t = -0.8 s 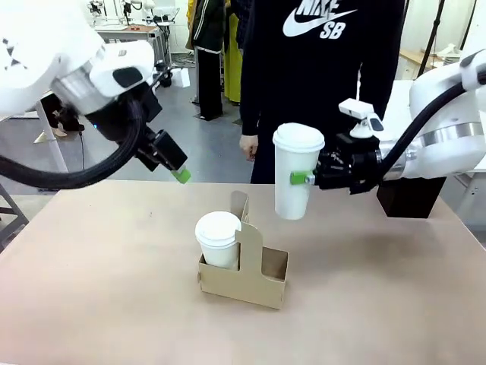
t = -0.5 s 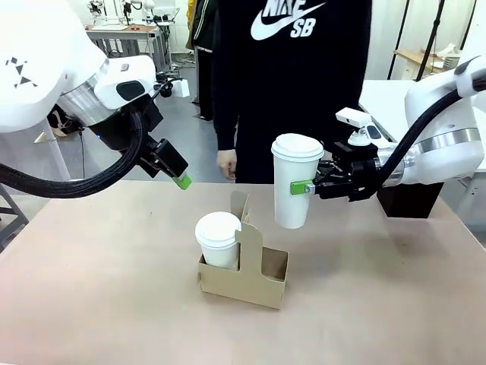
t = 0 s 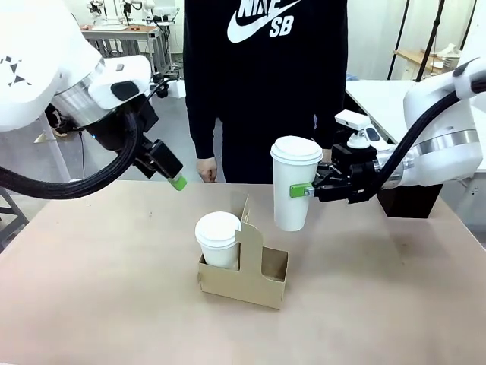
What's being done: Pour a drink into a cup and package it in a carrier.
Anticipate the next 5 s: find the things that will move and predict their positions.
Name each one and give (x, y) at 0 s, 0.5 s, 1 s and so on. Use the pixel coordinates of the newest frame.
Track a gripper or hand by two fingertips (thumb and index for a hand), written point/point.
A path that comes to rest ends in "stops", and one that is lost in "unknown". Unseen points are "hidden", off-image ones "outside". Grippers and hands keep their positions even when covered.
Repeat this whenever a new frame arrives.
white lidded paper cup: (293, 183) (276, 208) (273, 217) (277, 230) (280, 242) (283, 254) stops
white lidded paper cup: (220, 249) (220, 249) (220, 249) (224, 249) (227, 250) (231, 250) stops
brown cardboard cup carrier: (244, 258) (244, 258) (244, 258) (247, 258) (250, 259) stops
hand on the left: (213, 178)/(209, 182) (212, 182)/(207, 186) (218, 179)/(214, 183) (226, 177)/(222, 182) (234, 176)/(230, 181) (241, 174)/(238, 180) stops
hand on the right: (320, 167)/(323, 173) (313, 170)/(316, 176) outside outside outside (330, 178)/(330, 184) stops
robot's left gripper: (181, 187)/(152, 173) (151, 208)/(129, 191) (155, 205)/(132, 188) stops
robot's right gripper: (275, 177)/(288, 192) (255, 201)/(271, 221) (253, 211)/(270, 231) (256, 225)/(274, 243) (259, 243)/(278, 262) (262, 249)/(284, 271) (272, 237)/(295, 263) (298, 231)/(318, 254) (385, 194)/(384, 208) (422, 181)/(409, 190) (418, 188)/(407, 196)

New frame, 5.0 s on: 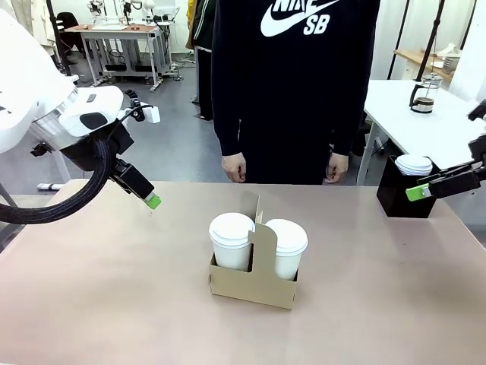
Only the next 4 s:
white lidded paper cup: (283, 257) (283, 257) (283, 251) (309, 172) (378, 108) (451, 93) hidden hidden hidden
white lidded paper cup: (232, 250) (232, 250) (232, 245) (270, 172) (377, 114) (423, 88) (434, 95) (435, 100) (435, 100)
brown cardboard cup carrier: (254, 259) (254, 259) (254, 254) (287, 177) (374, 116) (434, 94) (441, 97) stops
hand on the left: (244, 176)/(240, 182) (254, 145)/(253, 154) (259, 199)/(252, 210) (301, 134)/(295, 143) (381, 79)/(387, 82) (454, 65)/(459, 65) (461, 71)/(469, 71) (462, 73)/(477, 70) (361, 151)/(356, 155)
hand on the right: (329, 176)/(327, 182) (330, 172)/(327, 177) (314, 153)/(311, 159) outside outside outside outside outside outside

